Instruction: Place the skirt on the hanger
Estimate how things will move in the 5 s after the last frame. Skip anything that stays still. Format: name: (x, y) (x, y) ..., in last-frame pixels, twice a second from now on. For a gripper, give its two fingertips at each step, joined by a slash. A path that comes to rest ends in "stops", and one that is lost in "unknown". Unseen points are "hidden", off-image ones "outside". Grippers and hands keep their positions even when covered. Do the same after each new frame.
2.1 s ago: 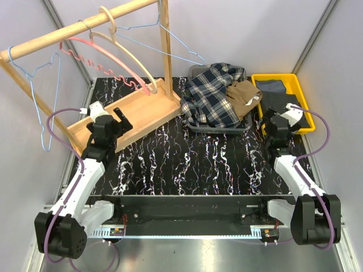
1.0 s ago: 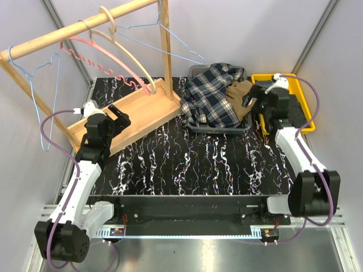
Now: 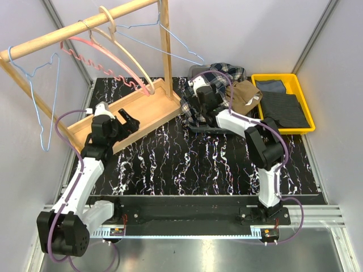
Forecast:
navy plaid skirt: (212, 96) (210, 95) (214, 98) (217, 102) (219, 106) (219, 112) (218, 118) (211, 121) (196, 132) (192, 151) (191, 159)
pink plastic hanger: (104, 62) (104, 62) (104, 62) (104, 62) (104, 62) (104, 62) (104, 62) (99, 64) (82, 72) (70, 81) (62, 77)
brown garment: (241, 99) (241, 99) (236, 99) (231, 100) (228, 100) stops
robot's left gripper: (123, 131)/(138, 122) (123, 131)/(138, 122) (125, 131)/(140, 122) (127, 127)/(141, 120) (161, 138)/(173, 140) (174, 138)/(187, 141) (190, 128)/(190, 128) (156, 101)/(156, 101) (144, 109)/(144, 109) (152, 131)/(152, 131) (156, 152)/(156, 152)
robot's right gripper: (200, 104)/(215, 96) (211, 93)/(211, 93) (223, 78)/(223, 78) (237, 57)/(237, 57) (229, 92)/(229, 92) (234, 100)/(234, 100) (241, 102)/(241, 102) (249, 92)/(249, 92) (246, 88)/(246, 88) (242, 107)/(242, 107) (239, 126)/(239, 126)

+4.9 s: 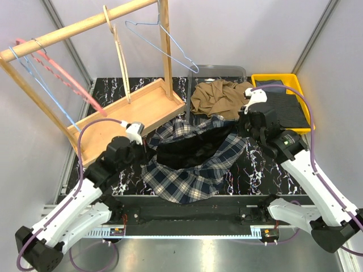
navy plaid skirt: (192, 159) (191, 158) (190, 134) (189, 144) (188, 154) (190, 155) (191, 156) (191, 156) (191, 156) (190, 156) (185, 154)
light wooden hanger: (120, 57) (120, 53) (119, 55) (121, 54) (122, 53) (120, 52) (116, 48) (119, 43) (123, 36) (168, 68) (210, 109)
pink plastic hanger: (61, 74) (66, 85) (57, 85) (58, 86) (60, 87) (64, 86) (69, 82) stops
robot's left gripper: (156, 151)/(156, 151) (152, 143)/(152, 143) (140, 108)/(140, 108) (151, 127)/(151, 127) (156, 130)/(156, 130) (150, 144)/(150, 144) (150, 147)/(150, 147) (149, 148)/(149, 148) (151, 147)/(151, 147) (152, 144)/(152, 144) (159, 122)/(159, 122)
robot's right gripper: (239, 123)/(239, 123) (242, 119)/(242, 119) (247, 98)/(248, 98) (224, 152)/(239, 151) (205, 114)/(220, 108) (171, 74)/(182, 63) (144, 72)/(152, 63) (144, 71)/(144, 71) (152, 64)/(152, 64) (197, 101)/(197, 101) (241, 137)/(241, 137)

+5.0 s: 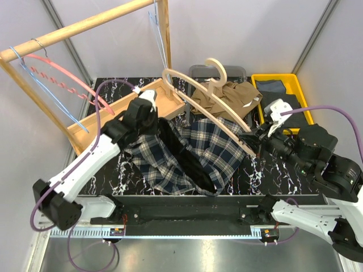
navy plaid skirt: (185, 154) (182, 149) (182, 148) (182, 149) (180, 150) (179, 152) (178, 155) (177, 160) (175, 162) (170, 165) (165, 168)
light wooden hanger: (209, 107) (221, 129) (214, 137) (204, 141) (193, 138) (184, 138) (180, 147) (178, 153) (174, 156) (171, 164) (170, 165)
robot's left gripper: (158, 126)/(158, 126) (155, 113)/(155, 113) (154, 112)/(154, 112) (156, 113)/(156, 113) (165, 124)/(165, 124) (157, 125)/(172, 131) (139, 124)/(157, 135) (143, 137)/(155, 158) (149, 144)/(158, 164) (146, 144)/(154, 165) (160, 167)/(161, 168)
robot's right gripper: (240, 132)/(240, 132) (251, 152)/(251, 152) (248, 158)/(248, 158) (231, 156)/(231, 156) (213, 152)/(213, 152) (211, 152)/(211, 152) (211, 162)/(211, 162) (210, 171)/(210, 171) (207, 172)/(207, 172) (208, 178)/(208, 178) (210, 177)/(210, 177)

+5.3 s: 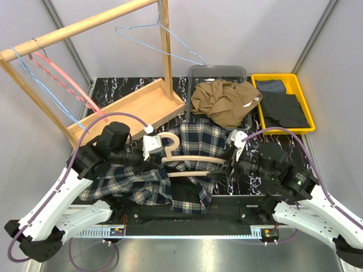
navy plaid skirt: (162, 169) (157, 164) (153, 163) (151, 161) (155, 160) (162, 158) (169, 154) (178, 148) (195, 140) (196, 158) (193, 168)
light wooden hanger: (170, 163) (155, 135) (152, 127) (148, 120) (150, 127) (156, 135) (165, 134) (176, 126) (196, 116) (197, 134) (193, 149)
robot's left gripper: (160, 165)/(160, 166) (149, 141)/(150, 142) (146, 133)/(148, 133) (144, 126)/(145, 127) (143, 134)/(145, 135) (151, 144)/(152, 146) (157, 143)/(158, 144) (168, 138)/(169, 140) (186, 121)/(187, 122) (186, 143)/(186, 145) (181, 157)/(182, 159)
robot's right gripper: (208, 173)/(214, 159) (209, 148)/(226, 137) (194, 157)/(208, 148) (198, 161)/(200, 160) (207, 137)/(207, 137) (218, 103)/(218, 103) (226, 101)/(226, 101) (229, 108)/(229, 108) (236, 96)/(236, 96) (218, 136)/(218, 136) (202, 152)/(208, 143)

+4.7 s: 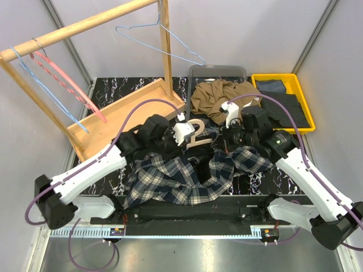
navy plaid skirt: (193, 166) (193, 169) (194, 172) (195, 174) (198, 172) (201, 170) (200, 168) (202, 162) (206, 154) (206, 158) (202, 166)
light wooden hanger: (195, 145) (192, 151) (191, 153) (190, 153) (194, 150) (198, 147) (201, 146) (203, 141) (198, 132) (193, 138) (191, 148)
robot's left gripper: (182, 153)/(183, 154) (181, 158)/(181, 160) (181, 161)/(181, 163) (179, 158)/(180, 160) (160, 133)/(174, 149) (143, 136)/(162, 143) (149, 136)/(149, 136) (136, 129)/(148, 130) (134, 113)/(156, 124) (172, 132)/(179, 156) (185, 141)/(188, 154)
robot's right gripper: (212, 145)/(212, 145) (200, 152)/(205, 141) (194, 154)/(196, 143) (193, 155)/(193, 150) (198, 149)/(198, 149) (202, 146)/(202, 146) (205, 146)/(205, 146) (208, 144)/(208, 144) (203, 129)/(203, 129) (197, 139)/(197, 139) (194, 147)/(194, 147)

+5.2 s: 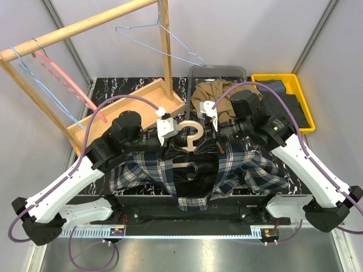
navy plaid skirt: (200, 168) (199, 167) (174, 156) (160, 151) (161, 156) (163, 157) (162, 161) (162, 162) (162, 160) (162, 160) (171, 151)
light wooden hanger: (191, 150) (189, 150) (170, 140) (155, 138) (148, 148) (147, 148) (154, 143) (155, 141) (154, 141) (156, 141) (170, 130)
robot's left gripper: (188, 145)/(189, 152) (189, 151)/(189, 152) (167, 136)/(168, 137) (156, 140)/(156, 140) (151, 149)/(151, 149) (148, 149)/(148, 149) (156, 144)/(156, 144) (157, 142)/(157, 142) (155, 142)/(155, 142) (157, 142)/(157, 143) (171, 133)/(171, 133)
robot's right gripper: (194, 150)/(194, 150) (194, 150)/(194, 143) (206, 119)/(223, 106) (212, 130)/(230, 121) (215, 120)/(215, 120) (225, 119)/(226, 119) (215, 117)/(229, 106) (197, 129)/(206, 122) (203, 122)/(216, 116) (205, 121)/(205, 121) (211, 101)/(211, 101)

